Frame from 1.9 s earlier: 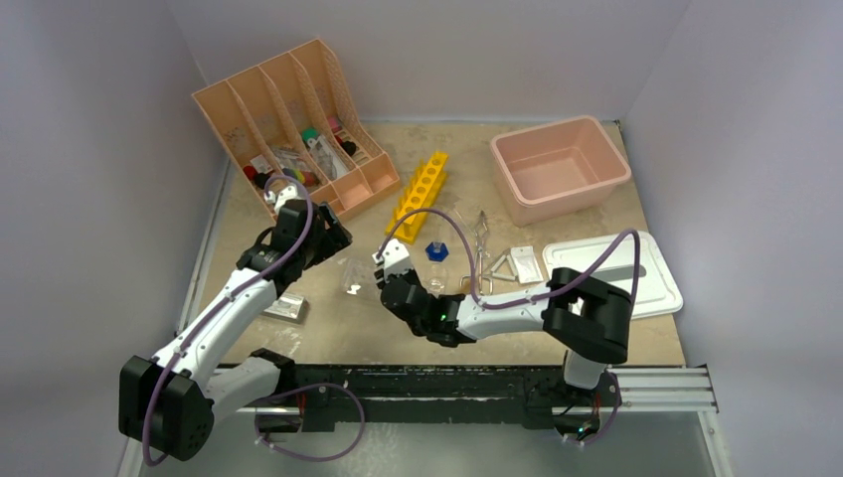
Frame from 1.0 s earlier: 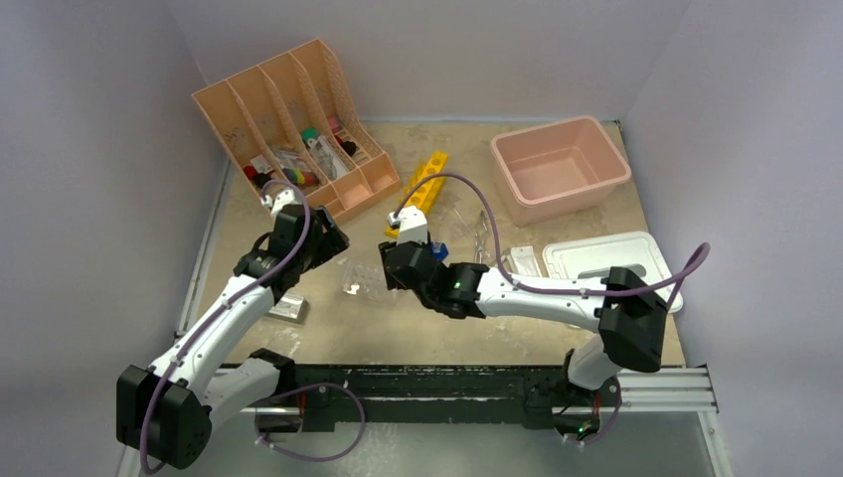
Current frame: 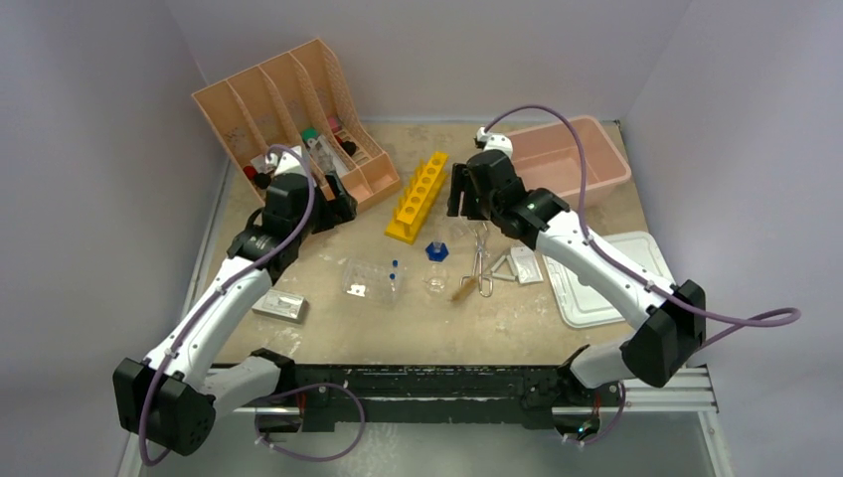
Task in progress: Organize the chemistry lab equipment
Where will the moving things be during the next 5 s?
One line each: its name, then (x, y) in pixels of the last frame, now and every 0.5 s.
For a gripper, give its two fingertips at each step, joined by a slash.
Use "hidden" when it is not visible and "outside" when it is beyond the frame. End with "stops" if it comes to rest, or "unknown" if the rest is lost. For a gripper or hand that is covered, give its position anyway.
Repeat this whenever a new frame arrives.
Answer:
graduated cylinder with blue base: (437, 245) (437, 245) (437, 245) (443, 249) (442, 243) (439, 212) (442, 212) (446, 212) (448, 212) (459, 193) (546, 159)
robot's left gripper: (321, 211)/(355, 201) (343, 195)/(372, 188) (351, 184)/(380, 177) (354, 184)/(382, 178) (359, 184)/(386, 179) (400, 180)/(420, 185) (446, 200)/(458, 213) (460, 206)/(463, 211) (460, 198)/(463, 201) (451, 181)/(465, 191) (409, 157)/(436, 168)
robot's right gripper: (450, 202)/(478, 203) (435, 213)/(462, 205) (430, 226)/(448, 217) (429, 231)/(440, 223) (431, 226)/(436, 223) (434, 178)/(440, 176) (444, 182)/(449, 181) (440, 181)/(454, 182) (449, 183)/(457, 186) (468, 165)/(473, 167) (564, 134)/(567, 139)

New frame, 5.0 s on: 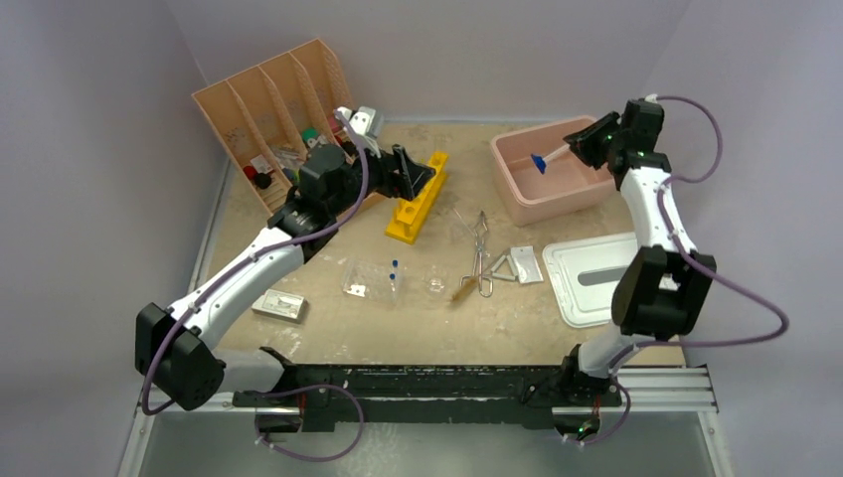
graduated cylinder with blue base: (552, 157) (539, 161) (532, 160) (519, 164) stops
robot's left gripper: (405, 159)/(433, 169) (387, 167)/(418, 172) (397, 173)/(426, 178) (398, 170)/(426, 175) (395, 168)/(424, 174) (393, 175)/(422, 180) (368, 170)/(404, 172) (341, 180)/(379, 179) (342, 188)/(378, 187) stops
robot's right gripper: (565, 139)/(568, 145) (550, 152)/(552, 157) (546, 144)/(548, 151) (532, 150)/(536, 156) (521, 153)/(526, 160) (521, 153)/(527, 163) (527, 123)/(539, 131) (486, 204)/(498, 204) (473, 233)/(482, 231) stops

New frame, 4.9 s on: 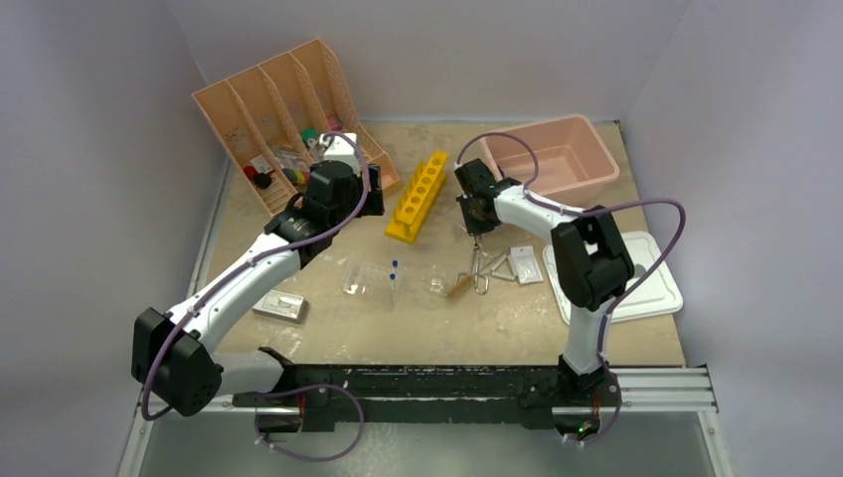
clear glass funnel: (464, 229) (479, 224) (508, 176) (521, 164) (515, 166) (516, 167) (518, 169) (518, 169) hidden hidden hidden
robot's right gripper: (477, 232)/(477, 232) (479, 206)/(479, 206) (525, 138)/(526, 138) (538, 147)/(538, 148) (529, 153)/(529, 153) (525, 157)/(526, 158) (522, 156)/(526, 165) (524, 125)/(539, 137) (472, 174)/(494, 179) (466, 200)/(480, 203) (465, 205)/(469, 206)

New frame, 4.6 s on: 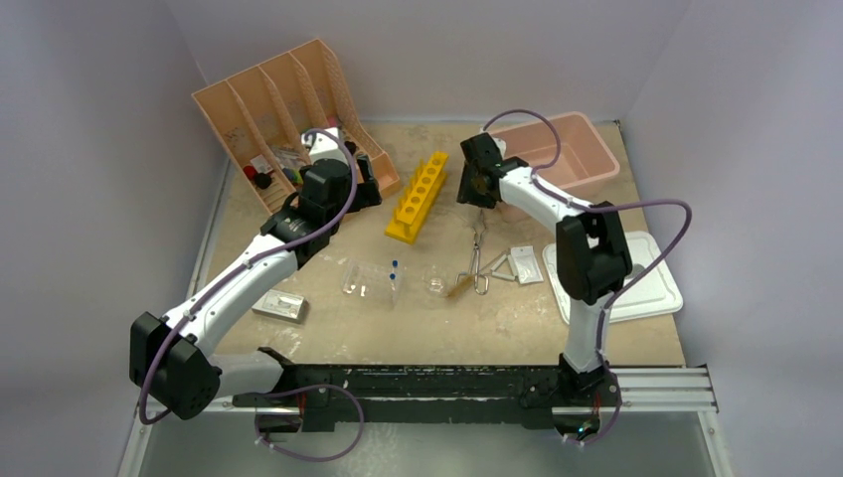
thin clear pipette: (468, 217) (468, 215) (460, 186) (518, 143) (529, 159) (526, 179) (526, 182) (526, 182) hidden (526, 182) (526, 182)
robot's right gripper: (464, 201)/(478, 204) (465, 203)/(467, 203) (469, 176)/(470, 176) (530, 134)/(530, 134) (540, 159)/(540, 159) (524, 184)/(524, 184) (522, 180)/(535, 181) (530, 153)/(551, 155) (464, 203)/(487, 203) (462, 236)/(481, 240) (463, 247)/(479, 251)

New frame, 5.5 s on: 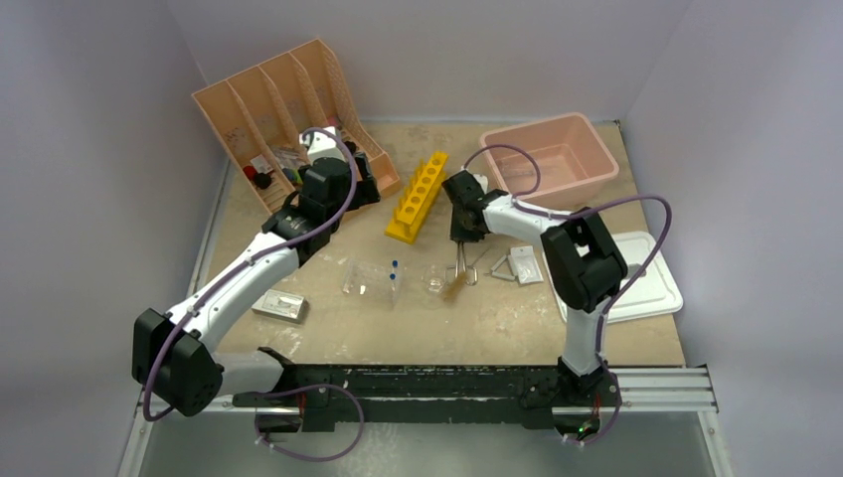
metal crucible tongs: (462, 245) (464, 234) (466, 218) (485, 176) (527, 158) (534, 175) (537, 181) (537, 184) (537, 187) (537, 187) hidden
robot's left gripper: (338, 187)/(373, 180) (337, 188)/(372, 181) (341, 187)/(375, 181) (353, 182)/(387, 178) (357, 182)/(389, 179) (350, 185)/(384, 180) (343, 188)/(377, 184) (336, 190)/(371, 185) (335, 191)/(370, 187) (340, 192)/(374, 188) (343, 191)/(376, 186)
robot's right gripper: (458, 239)/(463, 239) (463, 231)/(463, 231) (466, 202)/(466, 202) (476, 168)/(476, 168) (546, 136)/(546, 136) (552, 157)/(552, 157) (556, 177)/(556, 177) (554, 181)/(554, 181) (550, 181)/(555, 189) (552, 133)/(566, 148) (479, 167)/(501, 166)

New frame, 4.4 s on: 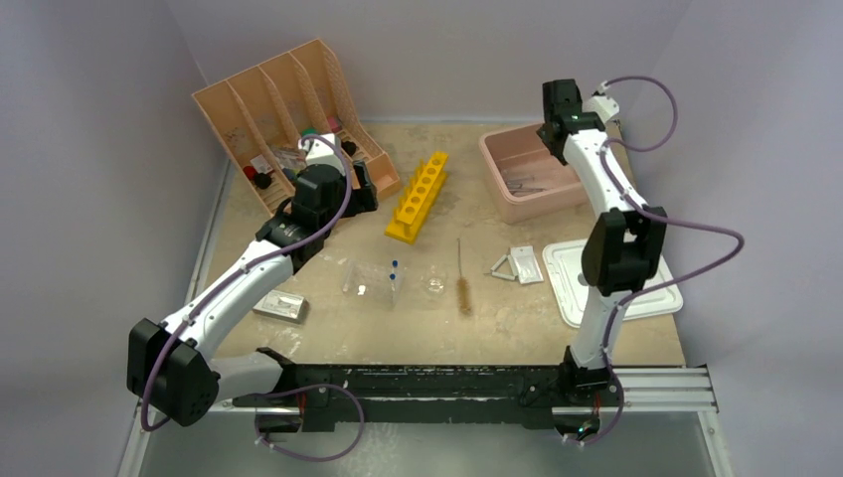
brown test tube brush: (462, 279) (462, 279) (462, 279) (462, 279) (463, 279) (468, 260) (484, 182) (537, 151) (534, 167) (540, 184) (544, 191)
robot's right gripper: (554, 139)/(567, 154) (492, 155)/(514, 156) (457, 214)/(469, 212) (457, 258)/(471, 259) (460, 262)/(462, 262) (464, 246)/(464, 246) (493, 141)/(493, 141) (554, 124)/(554, 124) (551, 151)/(551, 151) (560, 177)/(560, 177) (563, 178)/(567, 186)

